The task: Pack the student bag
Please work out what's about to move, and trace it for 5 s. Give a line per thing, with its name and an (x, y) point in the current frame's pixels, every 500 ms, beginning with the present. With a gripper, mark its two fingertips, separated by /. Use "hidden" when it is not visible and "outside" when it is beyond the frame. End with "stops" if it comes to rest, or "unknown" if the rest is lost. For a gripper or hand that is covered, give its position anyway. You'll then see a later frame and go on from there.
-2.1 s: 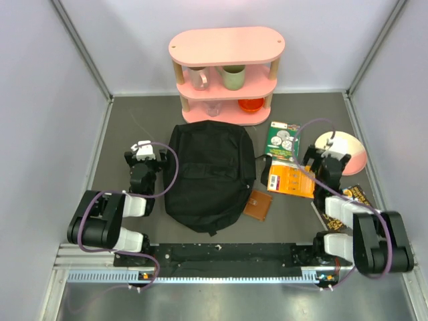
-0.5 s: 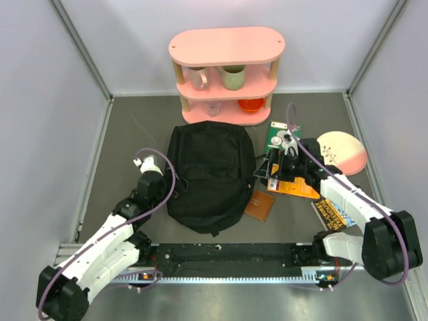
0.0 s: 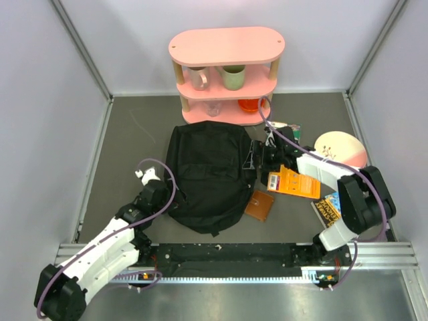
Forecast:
black backpack: (210, 176) (203, 177) (201, 176) stops
robot's left gripper: (167, 204)/(185, 196) (165, 198)/(181, 192) (155, 189)/(177, 182) (156, 180)/(177, 172) (175, 190)/(196, 188) (191, 191)/(212, 191) (207, 182)/(227, 188) (222, 180)/(231, 186) (226, 187)/(236, 195) (230, 190)/(234, 193) (232, 193)/(232, 193)
robot's right gripper: (243, 168)/(259, 170) (240, 175)/(241, 175) (235, 180)/(249, 182) (234, 169)/(249, 171) (233, 185)/(246, 185) (248, 193)/(248, 193) (250, 192)/(252, 192) (256, 177)/(260, 177) (256, 179)/(260, 180) stops

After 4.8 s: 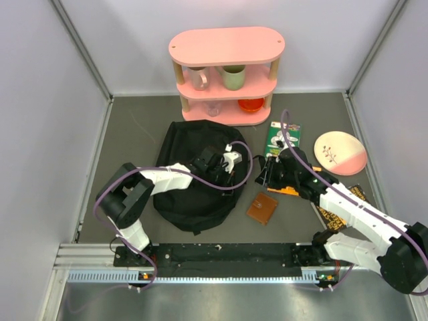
black backpack: (200, 175) (199, 176) (197, 176) (199, 172) (203, 165) (202, 165) (200, 166) (199, 167) (207, 164) stops
robot's left gripper: (233, 193)/(233, 193) (233, 188)/(233, 188) (230, 193)/(230, 193) (226, 194)/(226, 194) (208, 207)/(208, 207) (207, 207)/(207, 207) (208, 206)/(208, 206) (209, 206)/(209, 206) (202, 203)/(202, 203) (201, 209)/(201, 209) (212, 211)/(212, 211)
robot's right gripper: (256, 180)/(260, 181) (243, 171)/(258, 176) (231, 170)/(247, 175) (236, 168)/(237, 168) (240, 158)/(243, 160) (239, 164)/(251, 171) (224, 185)/(235, 194) (222, 190)/(222, 190) (238, 178)/(238, 178) (241, 178)/(249, 186) (228, 191)/(237, 202)

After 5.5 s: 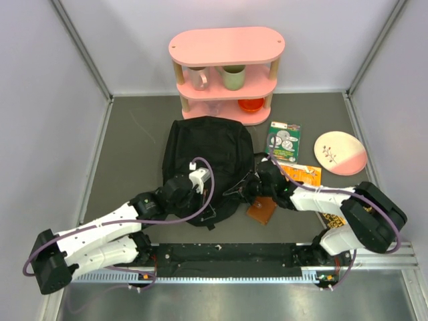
black backpack: (208, 169) (210, 165) (213, 167) (214, 169) (214, 170) (214, 170) (216, 167) (217, 165) (218, 167) stops
robot's left gripper: (215, 214)/(215, 214) (204, 203)/(204, 203) (218, 211)/(218, 211) (222, 220)/(222, 220) (223, 230)/(223, 230) (225, 228)/(225, 228) (221, 223)/(221, 223) (212, 210)/(212, 210) (203, 216)/(203, 216) (213, 215)/(213, 215) (215, 215)/(215, 215)
robot's right gripper: (224, 195)/(225, 195) (232, 188)/(232, 188) (238, 187)/(239, 187) (240, 191)/(240, 192) (244, 184)/(255, 194) (237, 208)/(245, 215) (236, 204)/(237, 204) (246, 195)/(246, 195) (253, 193)/(255, 194) (249, 190)/(259, 202) (230, 200)/(237, 214)

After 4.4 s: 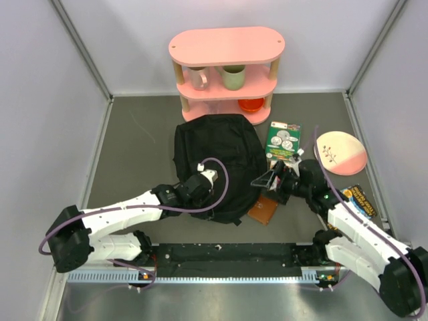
robot's left gripper: (212, 215)/(212, 215) (215, 215)/(215, 215) (215, 214)/(215, 214) (214, 213)/(214, 213) (195, 208)/(195, 208) (188, 201)/(188, 201) (192, 200)/(192, 200) (192, 200)/(192, 200) (191, 198)/(191, 198) (179, 189)/(179, 189) (174, 173)/(174, 173)
robot's right gripper: (252, 183)/(262, 194) (232, 200)/(240, 215) (231, 201)/(234, 208) (233, 206)/(234, 206) (245, 195)/(245, 195) (243, 190)/(255, 198) (224, 201)/(233, 216) (211, 201)/(218, 216) (213, 206)/(213, 207) (217, 207)/(217, 207) (213, 207)/(214, 207)

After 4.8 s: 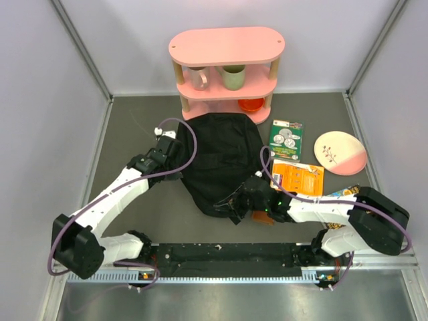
black backpack: (221, 164) (219, 165) (217, 166) (217, 166) (217, 166) (216, 166) (216, 166) (215, 166) (212, 167) stops
robot's left gripper: (174, 174)/(174, 174) (153, 171)/(176, 167) (161, 174)/(183, 171) (177, 183)/(198, 183) (182, 186)/(204, 187) (185, 187)/(206, 189) (199, 185)/(218, 195) (208, 186)/(221, 194) (190, 192)/(202, 196) (218, 156)/(239, 163) (260, 140)/(279, 146)
robot's right gripper: (215, 207)/(216, 207) (192, 198)/(197, 203) (226, 181)/(239, 186) (236, 194)/(249, 200) (236, 192)/(243, 197) (236, 192)/(236, 192) (237, 180)/(237, 180) (236, 176)/(236, 177) (248, 170)/(263, 178) (292, 157)/(306, 171) (297, 143)/(311, 156)

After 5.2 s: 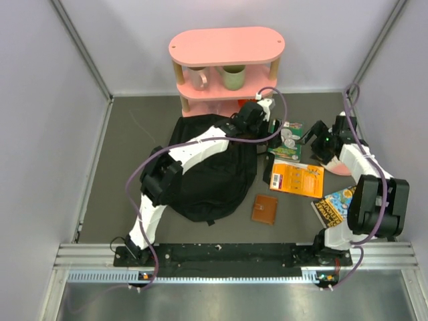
green coin book: (286, 140) (286, 140) (286, 140) (285, 140) (285, 139) (284, 138) (284, 138) (281, 137) (278, 137) (271, 145) (264, 153)
robot's left gripper: (262, 138)/(280, 143) (265, 134)/(282, 134) (265, 141)/(282, 140) (268, 146)/(283, 144) (268, 146)/(282, 145) (269, 146)/(281, 145) (268, 146)/(283, 145) (258, 126)/(275, 128) (247, 150)/(261, 149) (254, 138)/(263, 139) (255, 140)/(262, 141)
robot's right gripper: (297, 143)/(311, 156) (295, 142)/(308, 155) (291, 144)/(303, 156) (293, 145)/(299, 151) (292, 141)/(295, 145) (293, 144)/(294, 146) (294, 142)/(295, 143) (297, 131)/(298, 132) (290, 146)/(291, 147) (285, 154)/(285, 155) (279, 163)/(279, 164)

